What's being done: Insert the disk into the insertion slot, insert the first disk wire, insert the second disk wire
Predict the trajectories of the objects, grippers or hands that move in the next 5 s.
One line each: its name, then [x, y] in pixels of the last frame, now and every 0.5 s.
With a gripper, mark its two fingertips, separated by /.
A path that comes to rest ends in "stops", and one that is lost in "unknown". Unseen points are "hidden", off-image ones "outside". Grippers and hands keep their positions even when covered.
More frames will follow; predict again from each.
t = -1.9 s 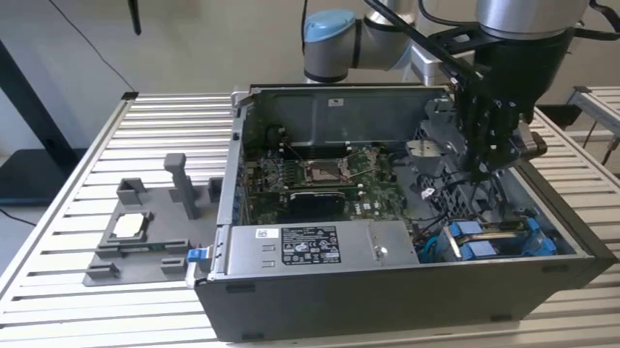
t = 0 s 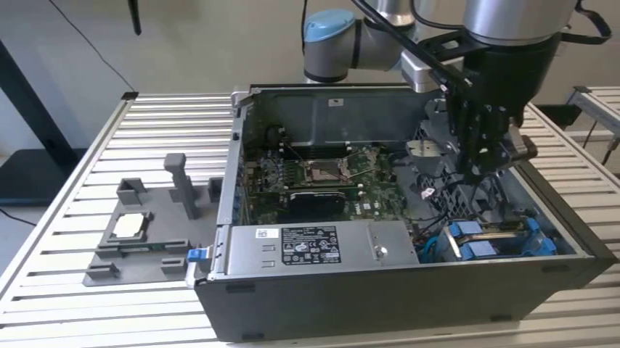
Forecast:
black disk cable: [443, 199] [443, 199] [444, 199] [444, 199] [445, 199] [446, 200] [448, 202] [451, 203] [452, 205] [452, 208] [452, 211]
gripper: [465, 171]/[472, 181] [464, 171]/[471, 181] [466, 174]/[469, 179] [467, 175]/[469, 178] [468, 176]/[470, 179] [472, 180]/[474, 183] [475, 184]/[478, 187] [479, 188]/[481, 192] [482, 192]/[485, 195] [485, 195]/[487, 199] [486, 200]/[489, 203]

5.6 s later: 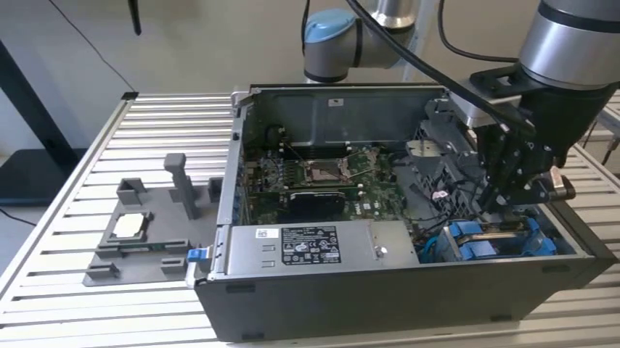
gripper: [489, 204]/[491, 208] [490, 207]/[492, 211] [490, 210]/[493, 214] [490, 212]/[493, 216] [491, 213]/[493, 217] [491, 214]/[493, 217] stops

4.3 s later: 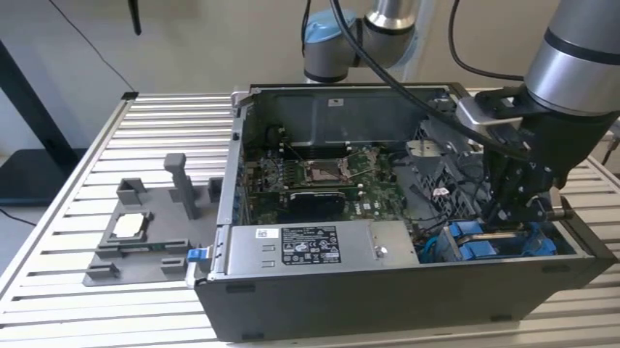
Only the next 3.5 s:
gripper: [491, 218]/[493, 221] [491, 218]/[493, 221] [489, 215]/[494, 224] [493, 210]/[498, 219] [498, 202]/[504, 211] [504, 193]/[510, 202] stops

